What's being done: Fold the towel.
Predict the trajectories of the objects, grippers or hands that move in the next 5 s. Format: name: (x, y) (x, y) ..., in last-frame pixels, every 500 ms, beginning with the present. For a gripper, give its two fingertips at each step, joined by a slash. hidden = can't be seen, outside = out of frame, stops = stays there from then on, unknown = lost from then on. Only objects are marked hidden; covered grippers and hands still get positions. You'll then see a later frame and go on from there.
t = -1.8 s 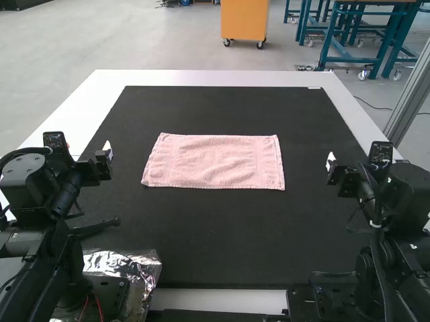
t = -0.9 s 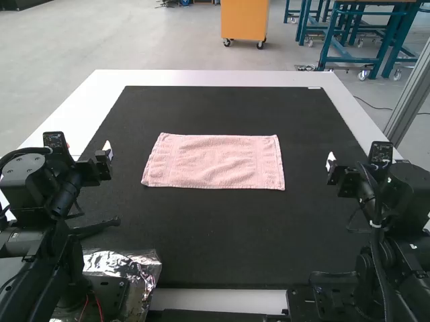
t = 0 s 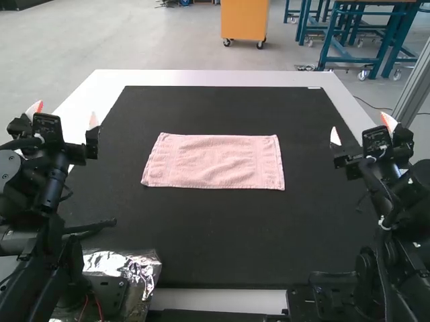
pink towel: (214, 162) (214, 162) (214, 162) (214, 162) (214, 162) (214, 162) (214, 162) (213, 163) (211, 165) (210, 167) (210, 173)
robot's left gripper: (42, 109)/(90, 115) (84, 98)/(118, 99) (114, 135)/(143, 134) (127, 140)/(153, 138) (134, 141)/(159, 141) (141, 144)/(164, 144) (160, 145)/(160, 145) (156, 133)/(156, 133) (150, 137)/(150, 137) (141, 144)/(141, 144) (133, 169)/(141, 169)
robot's right gripper: (338, 131)/(383, 115) (326, 99)/(363, 95) (294, 149)/(321, 151) (273, 145)/(297, 144) (268, 147)/(290, 145) (267, 146)/(288, 143) (277, 144)/(277, 144) (275, 141)/(275, 141) (277, 134)/(277, 134) (285, 146)/(285, 146) (283, 169)/(293, 168)

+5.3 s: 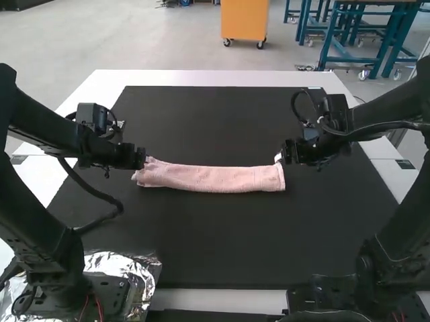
pink towel: (210, 177) (210, 177) (210, 177) (219, 173) (209, 171) (198, 170) (189, 170) (184, 172) stops
robot's left gripper: (119, 161)/(147, 160) (114, 146)/(141, 144) (114, 147)/(142, 144) (114, 146)/(141, 143) (114, 144)/(141, 141) (113, 139)/(141, 137) (104, 138)/(133, 134) (97, 135)/(127, 131) (96, 134)/(125, 131) (96, 135)/(125, 131) (94, 128)/(124, 124)
robot's right gripper: (278, 160)/(302, 158) (271, 169)/(295, 167) (265, 178)/(287, 176) (283, 165)/(283, 165) (250, 158)/(250, 158) (204, 153)/(204, 153) (175, 154)/(175, 154) (155, 166)/(167, 160) (167, 131)/(167, 131) (175, 160)/(175, 160) (177, 175)/(177, 175)

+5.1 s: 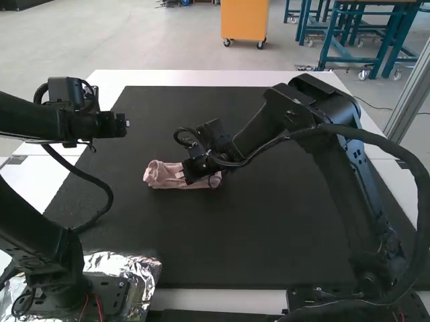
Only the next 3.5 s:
robot's left gripper: (95, 127)/(125, 123) (89, 82)/(123, 80) (51, 33)/(95, 31) outside outside/(50, 39) (59, 107)/(103, 113) (67, 156)/(102, 145) unknown
robot's right gripper: (177, 175)/(177, 175) (183, 68)/(201, 63) outside (428, 0)/outside (410, 50)/outside (355, 110)/(402, 107) (334, 158)/(373, 156) unknown

